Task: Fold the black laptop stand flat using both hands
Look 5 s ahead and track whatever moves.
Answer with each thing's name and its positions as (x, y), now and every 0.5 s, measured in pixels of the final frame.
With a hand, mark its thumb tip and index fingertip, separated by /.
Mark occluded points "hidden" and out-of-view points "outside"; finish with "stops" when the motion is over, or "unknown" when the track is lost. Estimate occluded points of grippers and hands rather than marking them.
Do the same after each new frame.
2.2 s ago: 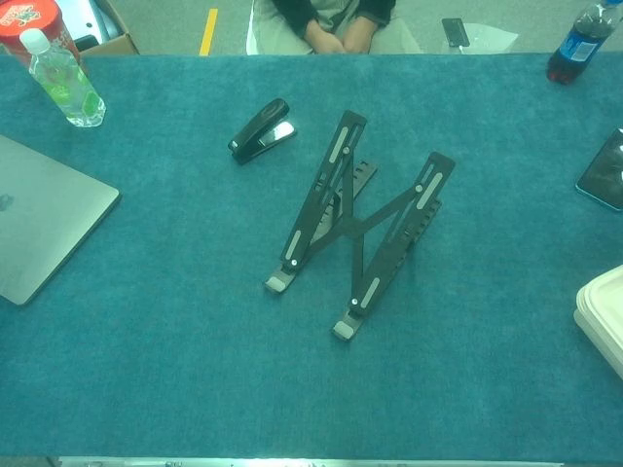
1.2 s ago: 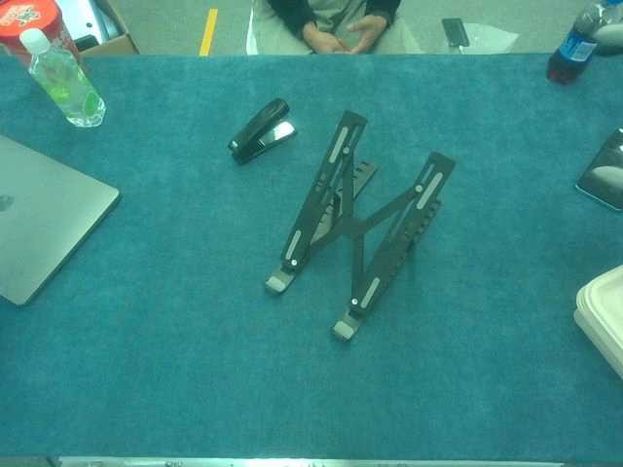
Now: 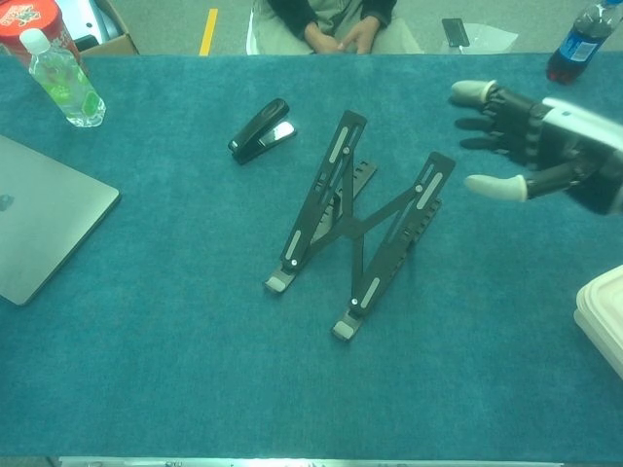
black laptop stand: (356, 225) (349, 224) (321, 225) (310, 236) (305, 248) stops
left robot hand: outside outside outside outside outside outside outside (37, 209)/(68, 117) (81, 215)/(125, 139) (151, 212)/(204, 163) (207, 212)/(262, 169)
right robot hand: (465, 182)/(452, 89) (409, 196)/(394, 106) (363, 199)/(335, 94) (316, 242)/(273, 119) (286, 297)/(230, 165) (267, 337)/(207, 201) (273, 320)/(213, 181) (274, 317)/(212, 173) (272, 319)/(207, 172) (272, 310)/(207, 165) (274, 294)/(214, 153)

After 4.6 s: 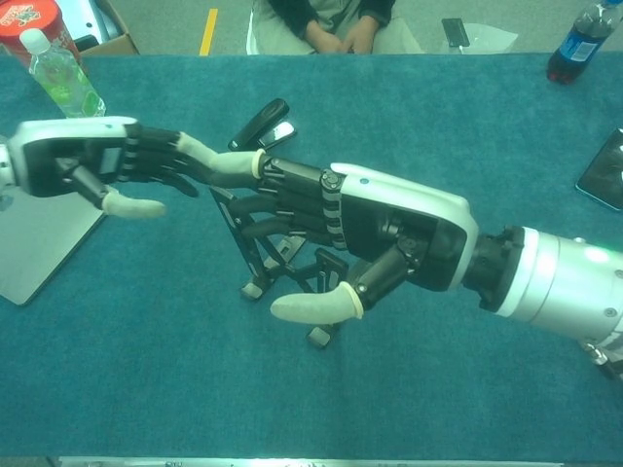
left robot hand: (165, 209)/(218, 166) (218, 213)/(273, 169) (236, 215)/(286, 177) (237, 225)/(287, 189) (220, 240)/(279, 216) (223, 243)/(282, 219) stops
right robot hand: (272, 308)/(207, 163) (274, 291)/(216, 151) (274, 280)/(218, 144) (273, 275)/(215, 138) (279, 268)/(222, 129) (341, 291)/(277, 161) (368, 304)/(308, 187) (385, 321)/(328, 215) (383, 347)/(325, 246) (381, 361)/(327, 259) (390, 337)/(333, 234)

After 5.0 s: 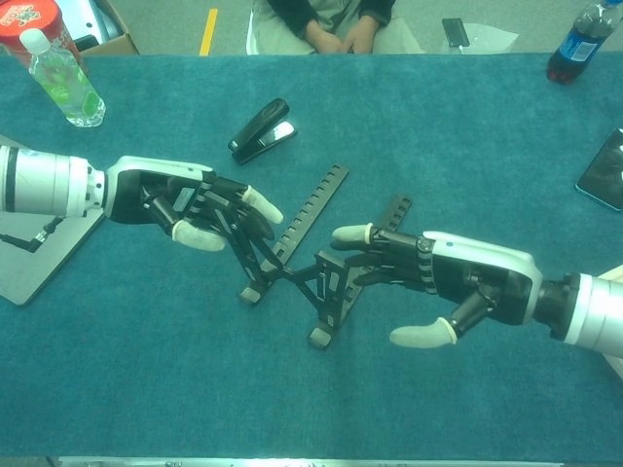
left robot hand: (224, 244)/(281, 220) (223, 242)/(279, 218) (225, 239)/(282, 215) (225, 225)/(281, 199) (221, 200)/(278, 170) (225, 200)/(283, 170) (224, 206)/(276, 176) (214, 210)/(262, 179) (187, 213)/(242, 172) (191, 227)/(251, 171) (221, 240)/(280, 180)
right robot hand: (390, 337)/(333, 234) (366, 345)/(312, 250) (377, 347)/(318, 246) (398, 347)/(329, 238) (431, 339)/(346, 218) (454, 286)/(364, 148) (466, 256)/(374, 109) (466, 247)/(374, 96) (460, 247)/(370, 100) (460, 243)/(372, 99) (474, 239)/(383, 94)

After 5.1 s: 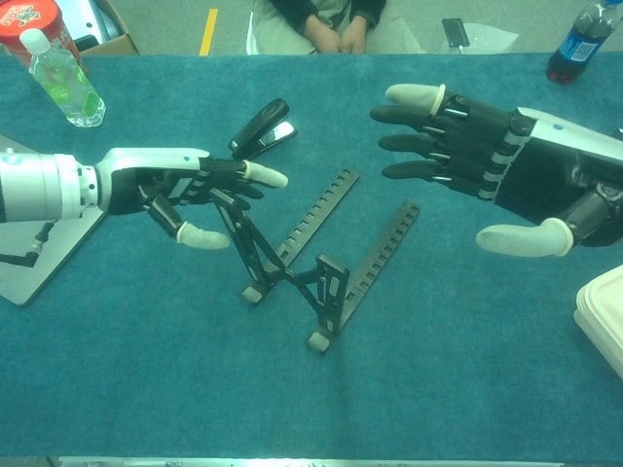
black laptop stand: (306, 258) (310, 253) (314, 248) (320, 243) (331, 238) stops
left robot hand: (228, 242)/(286, 182) (264, 229)/(312, 171) (296, 219)/(339, 165) (321, 207)/(355, 154) (317, 191)/(350, 138) (288, 168)/(325, 108) (272, 169)/(308, 110) (265, 210)/(297, 181) (268, 215)/(294, 191) (268, 207)/(294, 187) (276, 203)/(298, 185)
right robot hand: (477, 238)/(386, 93) (493, 227)/(404, 78) (506, 223)/(415, 69) (507, 224)/(415, 66) (504, 222)/(416, 65) (493, 223)/(406, 66) (490, 223)/(405, 64) (489, 224)/(403, 64) (489, 219)/(404, 61) (492, 218)/(406, 58) (494, 216)/(409, 55)

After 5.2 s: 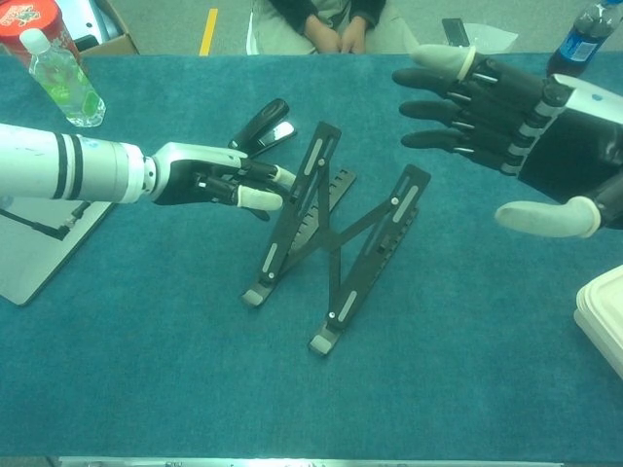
black laptop stand: (333, 238) (337, 249) (331, 253) (329, 262) (328, 267) stops
left robot hand: (281, 202)/(300, 186) (290, 217)/(304, 198) (279, 220)/(293, 203) (270, 182)/(292, 167) (248, 159)/(281, 127) (217, 162)/(259, 101) (182, 158)/(225, 86) (164, 183)/(212, 117) (164, 207)/(216, 141) (165, 200)/(210, 130) (151, 192)/(195, 119)
right robot hand: (495, 214)/(411, 54) (506, 208)/(422, 46) (506, 206)/(421, 43) (503, 206)/(418, 45) (485, 223)/(405, 66) (459, 250)/(386, 101) (454, 265)/(383, 142) (454, 254)/(386, 156) (447, 259)/(378, 177) (432, 261)/(362, 189) (410, 259)/(340, 197)

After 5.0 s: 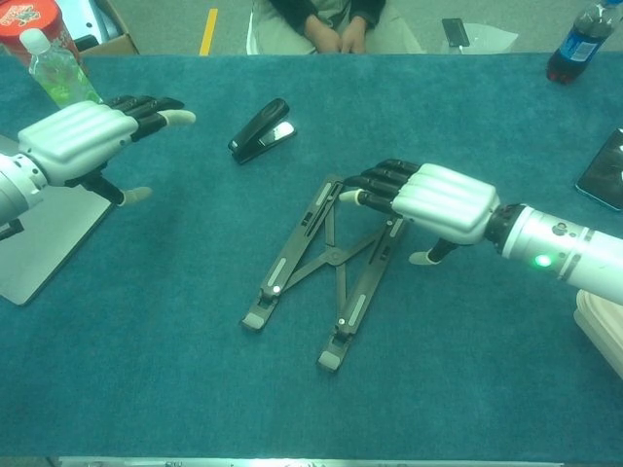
black laptop stand: (328, 267) (321, 265) (303, 260) (291, 256) (291, 256) (291, 256) (287, 256) (280, 256) (279, 256) (275, 255) (272, 254)
left robot hand: (151, 192)/(195, 119) (141, 189)/(184, 115) (134, 185)/(176, 110) (144, 191)/(187, 117) (183, 209)/(228, 140) (219, 223)/(262, 156) (229, 231)/(270, 166) (232, 236)/(273, 172) (235, 239)/(273, 176) (230, 237)/(267, 176) (216, 236)/(256, 176)
right robot hand: (410, 259)/(340, 197) (388, 252)/(318, 193) (365, 239)/(295, 179) (351, 233)/(283, 171) (356, 242)/(289, 177) (353, 248)/(289, 182) (341, 253)/(276, 187) (334, 253)/(268, 187) (332, 253)/(266, 187) (329, 253)/(264, 186) (326, 251)/(260, 185)

